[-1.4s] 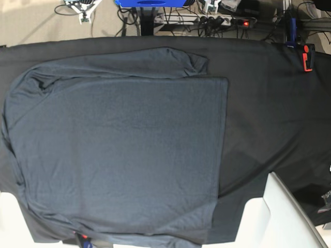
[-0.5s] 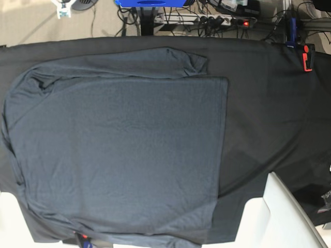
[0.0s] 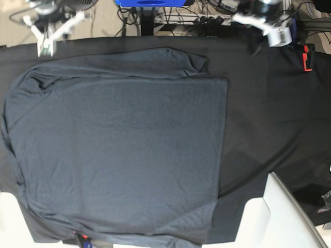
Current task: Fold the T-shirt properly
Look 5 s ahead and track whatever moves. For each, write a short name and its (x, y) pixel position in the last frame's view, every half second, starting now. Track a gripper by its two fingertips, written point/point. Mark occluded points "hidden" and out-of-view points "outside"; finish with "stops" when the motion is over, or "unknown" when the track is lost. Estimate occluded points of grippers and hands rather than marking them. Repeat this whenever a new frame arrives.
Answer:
dark grey long-sleeved T-shirt: (117, 145) (117, 145) (117, 145) (117, 145) (117, 145) (117, 145) (117, 145) (116, 145) (116, 146) (115, 149) (115, 154)
robot's left gripper: (254, 53)/(254, 53) (234, 51)/(221, 52) (214, 59)/(200, 60) (206, 65)/(193, 65) (200, 67)/(199, 67) (199, 66)/(198, 66) (199, 66)/(198, 66) (199, 66)/(198, 66) (197, 72)/(196, 72) (191, 106)/(190, 106) (186, 147)/(185, 147)
robot's right gripper: (67, 42)/(57, 42) (97, 53)/(69, 58) (96, 56)/(69, 60) (95, 56)/(67, 61) (74, 68)/(49, 67) (30, 86)/(15, 74) (29, 79)/(21, 71) (29, 78)/(26, 75) (33, 83)/(33, 82) (30, 86)/(29, 86) (27, 88)/(26, 88)

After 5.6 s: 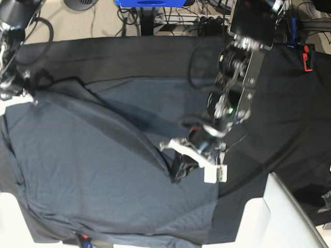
robot's left gripper: (180, 176)/(179, 176) (164, 173)/(163, 173) (162, 190)/(161, 190) (162, 188)/(160, 188) (197, 180)/(176, 176) (222, 86)/(204, 86) (218, 67)/(201, 69) (227, 63)/(213, 68) (228, 64)/(212, 70) (226, 79)/(208, 88) (224, 80)/(209, 91)
robot's right gripper: (27, 101)/(27, 100) (24, 106)/(23, 105) (23, 113)/(22, 112) (29, 115)/(24, 109) (7, 111)/outside (11, 103)/(4, 93) (11, 114)/(5, 103) (17, 117)/(10, 107) (17, 109)/(16, 108) (16, 108)/(16, 108) (16, 106)/(15, 106)

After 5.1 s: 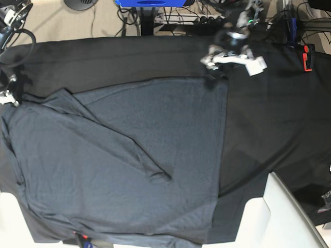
dark grey long-sleeved T-shirt: (118, 159) (118, 159) (118, 159) (119, 156) (119, 152) (120, 149) (121, 144) (122, 139) (123, 137) (122, 146) (121, 148)
robot's left gripper: (230, 74)/(215, 85) (241, 79)/(227, 92) (224, 86)/(209, 98) (215, 96)/(215, 96) (226, 95)/(225, 96) (233, 92)/(233, 92) (239, 74)/(239, 74) (240, 66)/(240, 66) (238, 86)/(238, 86) (239, 92)/(239, 92) (238, 102)/(238, 102)
robot's right gripper: (16, 106)/(16, 106) (16, 106)/(15, 106) (16, 106)/(16, 106) (16, 106)/(16, 106) (13, 102)/(12, 101) (5, 91)/(5, 91) (12, 71)/(11, 70) (12, 68)/(11, 68) (22, 92)/(21, 92) (18, 97)/(18, 96) (16, 104)/(16, 103)

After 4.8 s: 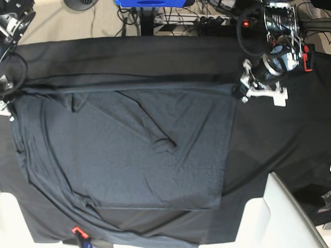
robot's left gripper: (238, 97)/(238, 97) (238, 105)/(238, 106) (238, 110)/(238, 110) (250, 121)/(239, 138) (250, 117)/(248, 120) (261, 92)/(261, 92) (261, 93)/(261, 93) (261, 93)/(261, 93) (260, 87)/(260, 88) stops
robot's right gripper: (17, 99)/(17, 98) (16, 107)/(16, 106) (17, 107)/(16, 105) (9, 125)/(3, 116) (20, 126)/(18, 126) (20, 123)/(20, 122) (21, 116)/(21, 116) (9, 116)/(9, 115) outside (9, 134)/(9, 134) (25, 154)/(25, 154)

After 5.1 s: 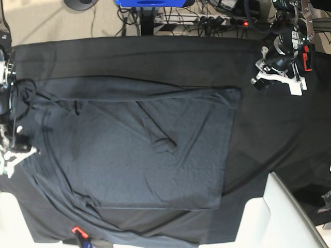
robot's left gripper: (260, 88)/(260, 88) (260, 88)/(260, 88) (260, 88)/(260, 88) (260, 88)/(260, 88) (260, 88)/(260, 88) (261, 88)/(261, 88) (261, 87)/(260, 87) (272, 82)/(272, 82) (276, 67)/(276, 67) (279, 55)/(261, 61) (271, 54)/(254, 60)
robot's right gripper: (24, 153)/(24, 153) (24, 153)/(23, 152) (17, 142)/(17, 141) (8, 144)/(7, 143) outside outside (3, 115)/(2, 115) outside outside (4, 95)/outside (10, 105)/(6, 88)

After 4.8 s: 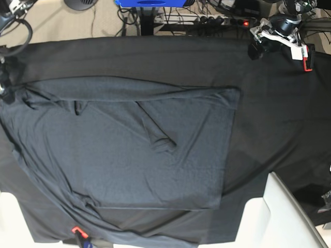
dark grey long-sleeved T-shirt: (118, 147) (118, 147) (118, 147) (118, 147) (118, 147) (119, 145) (121, 134) (123, 122) (123, 118) (124, 114) (124, 112)
robot's left gripper: (272, 52)/(255, 58) (271, 54)/(254, 60) (266, 72)/(250, 79) (246, 86)/(231, 94) (232, 97)/(220, 107) (228, 99)/(228, 100) (234, 84)/(233, 84) (237, 63)/(237, 64) (244, 56)/(243, 56) (248, 54)/(247, 54) (253, 53)/(245, 57)
robot's right gripper: (9, 101)/(5, 85) (13, 111)/(9, 94) (17, 101)/(17, 100) (17, 101)/(17, 100) (16, 100)/(16, 100) (16, 100)/(15, 99) (13, 84)/(12, 83) (12, 68)/(11, 68) (11, 64)/(10, 63) (12, 66)/(11, 65) (12, 69)/(6, 58)

